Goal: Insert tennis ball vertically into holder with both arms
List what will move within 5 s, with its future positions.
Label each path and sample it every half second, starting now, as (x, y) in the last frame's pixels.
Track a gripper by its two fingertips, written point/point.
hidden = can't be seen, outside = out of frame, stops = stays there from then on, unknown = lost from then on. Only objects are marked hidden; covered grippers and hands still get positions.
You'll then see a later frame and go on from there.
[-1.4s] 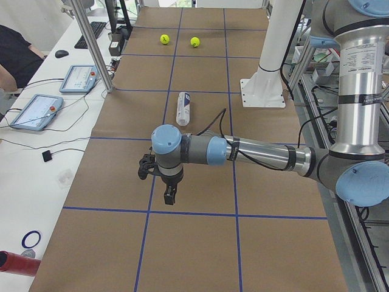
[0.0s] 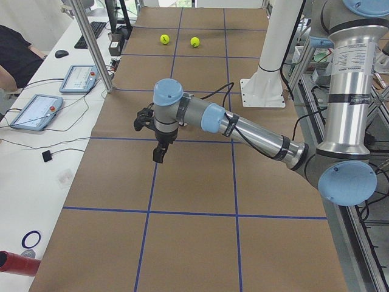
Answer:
clear tennis ball can: hidden hidden hidden (183, 109) (183, 109) (183, 109) (183, 109) (183, 109) (183, 109) (182, 103) (182, 95)
robot's left gripper: (160, 162)/(170, 144) (151, 112)/(166, 101) (160, 82)/(175, 79) (181, 81)/(195, 79) (180, 81)/(194, 80) (176, 87)/(190, 88) (175, 90)/(189, 91) (177, 92)/(191, 93) (177, 95)/(190, 96) stops

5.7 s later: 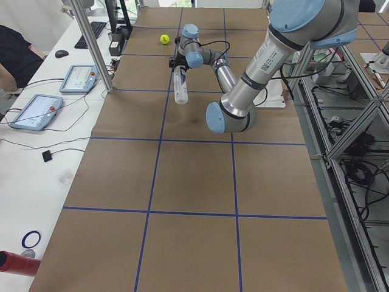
clear tennis ball can: (181, 85) (175, 71) (171, 69) (170, 72) (171, 78) (172, 80) (173, 83) (174, 84) stops
robot's left gripper: (173, 70)/(184, 71) (165, 52)/(176, 50) (160, 52)/(171, 48) (163, 63)/(173, 57) (164, 69)/(174, 63) (165, 72)/(175, 67) (166, 74)/(175, 68) (166, 75)/(176, 69) (166, 76)/(178, 69) (167, 70)/(179, 63) (165, 62)/(178, 55)

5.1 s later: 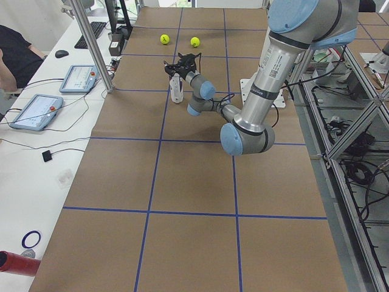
yellow tennis ball: (195, 42) (195, 42) (195, 42) (195, 42) (195, 42) (195, 42) (195, 42) (195, 42) (193, 40) (191, 37) (187, 34)
robot's left gripper: (164, 62)/(177, 55) (160, 73)/(172, 64) (163, 95)/(176, 86) (165, 100)/(177, 91) (165, 100)/(177, 90) (165, 100)/(177, 90) (165, 100)/(177, 90) (165, 100)/(177, 90) (165, 100)/(177, 90) (164, 99)/(177, 90) (169, 100)/(181, 91)
robot's right gripper: (189, 2)/outside (189, 4)/outside (189, 7)/(189, 4) (188, 22)/(189, 17) (191, 36)/(192, 30) (192, 42)/(192, 36) (191, 43)/(191, 38) (194, 45)/(193, 40) (194, 46)/(194, 41) (193, 44)/(193, 40) (187, 37)/(186, 34)

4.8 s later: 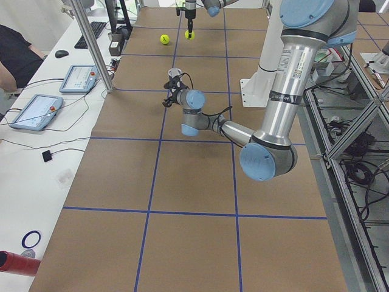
yellow tennis ball: (190, 35) (182, 33) (177, 32) (177, 33) stops
robot's left gripper: (165, 100)/(177, 91) (176, 99)/(187, 90) (179, 97)/(191, 89) (178, 95)/(189, 87) (177, 95)/(188, 87) (176, 95)/(187, 88) (174, 95)/(185, 87) (173, 95)/(183, 88) (172, 92)/(182, 85) (170, 92)/(180, 84) (168, 92)/(179, 85)
robot's right gripper: (190, 38)/(189, 35) (181, 36)/(181, 33) (176, 35)/(177, 33) (176, 36)/(177, 34) (177, 37)/(177, 34) stops

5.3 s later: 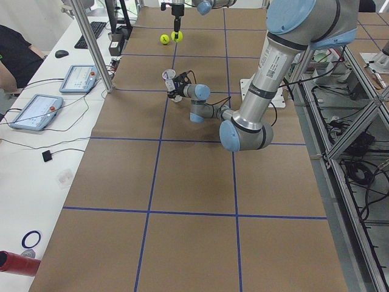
yellow tennis ball: (177, 36) (175, 35) (170, 37) (168, 49) (168, 64) (168, 67) (168, 70) (169, 73) (169, 74) (170, 75) (170, 78)
robot's right gripper: (176, 39)/(177, 37) (175, 38)/(176, 36) (169, 38)/(171, 37) (163, 55)/(166, 53) (166, 68)/(169, 65) (166, 71)/(169, 68) (165, 71)/(170, 66) (165, 69)/(169, 64) (163, 68)/(165, 67) (164, 72)/(164, 72) (167, 76)/(167, 76)

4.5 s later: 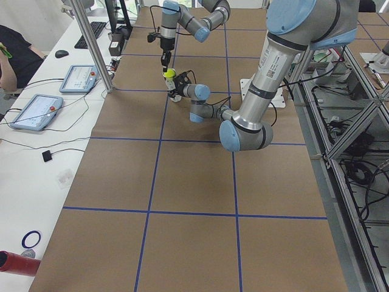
yellow tennis ball: (170, 75) (170, 79) (171, 83) stops
yellow tennis ball: hidden hidden (165, 40) (165, 40) (165, 40) (165, 40) (165, 40) (165, 40) (165, 40) (163, 38) (159, 35)
robot's right gripper: (165, 73)/(165, 73) (167, 75)/(167, 75) (157, 61)/(157, 61) (142, 30)/(144, 28) (152, 25)/(151, 21) (160, 34)/(158, 29) (165, 41)/(163, 35) (166, 42)/(164, 36) (166, 43)/(164, 37) (165, 42)/(164, 38) (159, 37)/(158, 33)

